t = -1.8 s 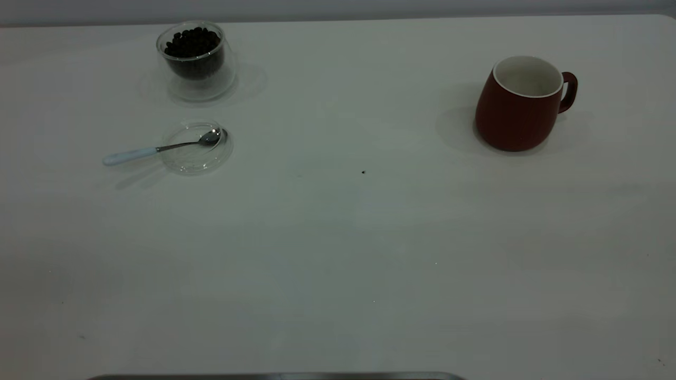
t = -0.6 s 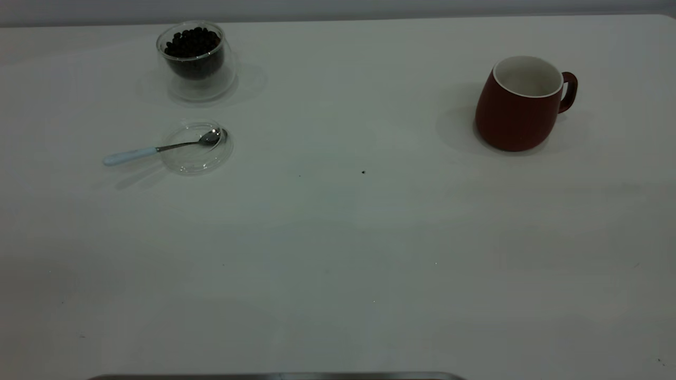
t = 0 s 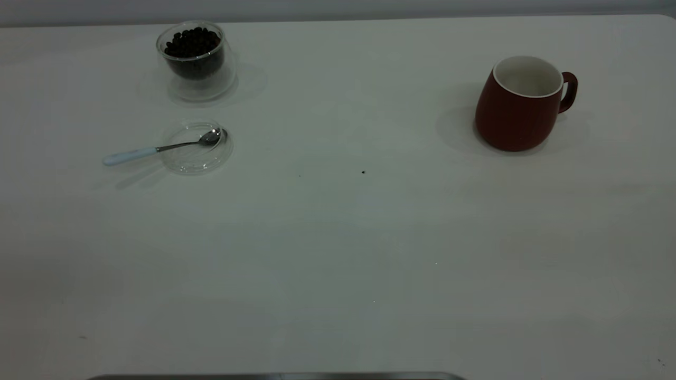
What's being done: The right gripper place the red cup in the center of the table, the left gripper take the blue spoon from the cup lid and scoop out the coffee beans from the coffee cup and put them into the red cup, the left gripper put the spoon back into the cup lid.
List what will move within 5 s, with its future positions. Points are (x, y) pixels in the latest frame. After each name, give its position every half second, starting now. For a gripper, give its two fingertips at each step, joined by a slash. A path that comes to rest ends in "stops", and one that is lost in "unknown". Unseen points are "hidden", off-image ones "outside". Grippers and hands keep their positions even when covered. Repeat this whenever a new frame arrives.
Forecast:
red cup: (523, 103) (523, 103) (523, 103) (523, 103) (523, 102) (523, 101) (479, 107) (399, 110) (370, 109) stops
robot's right gripper: outside outside outside outside (655, 122)/outside (594, 122)/(603, 86) (533, 126)/(534, 91) (420, 117)/(430, 83) (410, 85)/(429, 59) outside outside

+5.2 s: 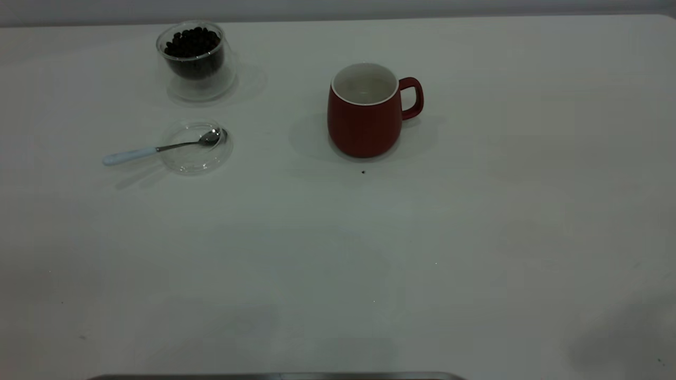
robot's left gripper: outside outside outside outside outside outside outside outside outside/(21, 67) (47, 142)/(72, 115) (85, 170)/(105, 144)

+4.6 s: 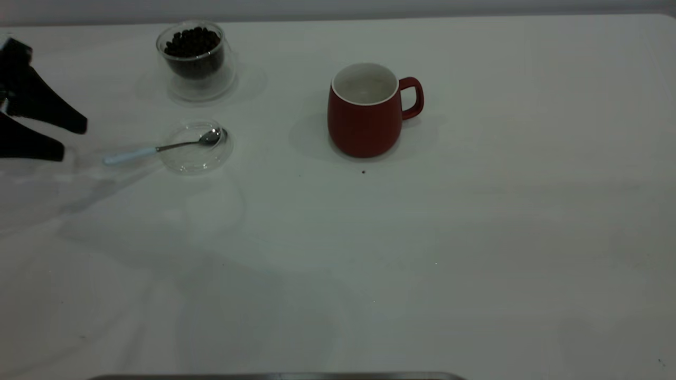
blue-handled spoon: (163, 148) (163, 148) (163, 148) (164, 146) (165, 139) (165, 132) (135, 75) (105, 22) (119, 32) (141, 51) (150, 57)
robot's left gripper: (57, 151)/(80, 124) (95, 170)/(112, 144) (128, 172)/(138, 143) (136, 158)/(140, 140) (139, 148)/(140, 141) (139, 151)/(140, 144) (104, 102)/(105, 93) (58, 7)/outside (98, 23)/(103, 19) (121, 55)/(125, 51) (132, 63)/(134, 57)

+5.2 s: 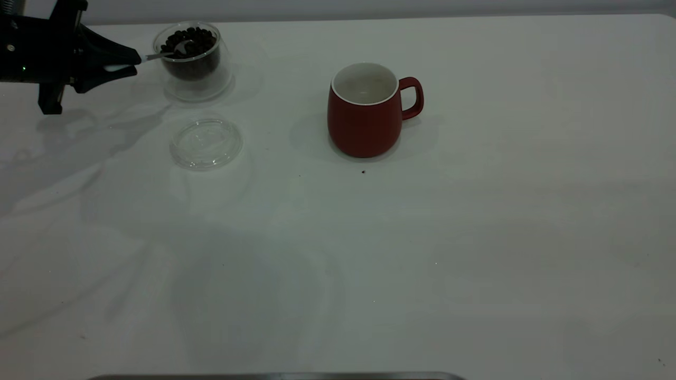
blue-handled spoon: (151, 57) (142, 54) (130, 44) (127, 36) (153, 31) (192, 25) (256, 40) (305, 56) (315, 65) (309, 65) (305, 60)
robot's left gripper: (132, 63)/(134, 56) (130, 62)/(132, 54) (98, 43)/(98, 35) (102, 50)/(102, 41) (106, 30)/(105, 20) (162, 34)/(161, 24) (240, 54)/(241, 45) (285, 70)/(288, 61) (290, 74)/(293, 70) (280, 73)/(283, 69) (276, 69)/(279, 65)

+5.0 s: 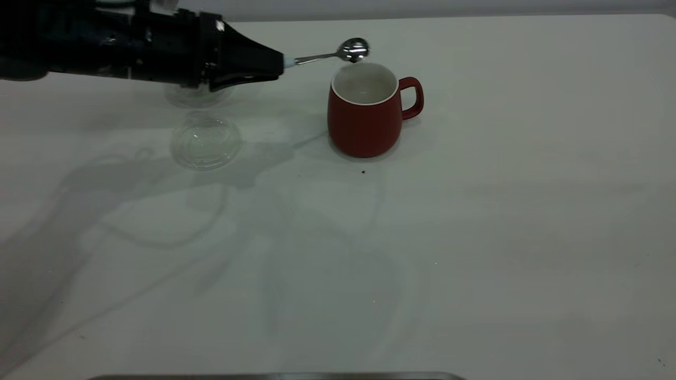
blue-handled spoon: (306, 59) (328, 69) (232, 47) (134, 112) (146, 138) (156, 140) (167, 142) (173, 143) stops
robot's left gripper: (280, 69)/(283, 66) (299, 76)/(302, 77) (188, 61)/(189, 54) (98, 118)/(99, 111) (114, 145)/(115, 138) (135, 151)/(136, 144) (141, 148)/(144, 133) (103, 149)/(113, 115) outside outside outside

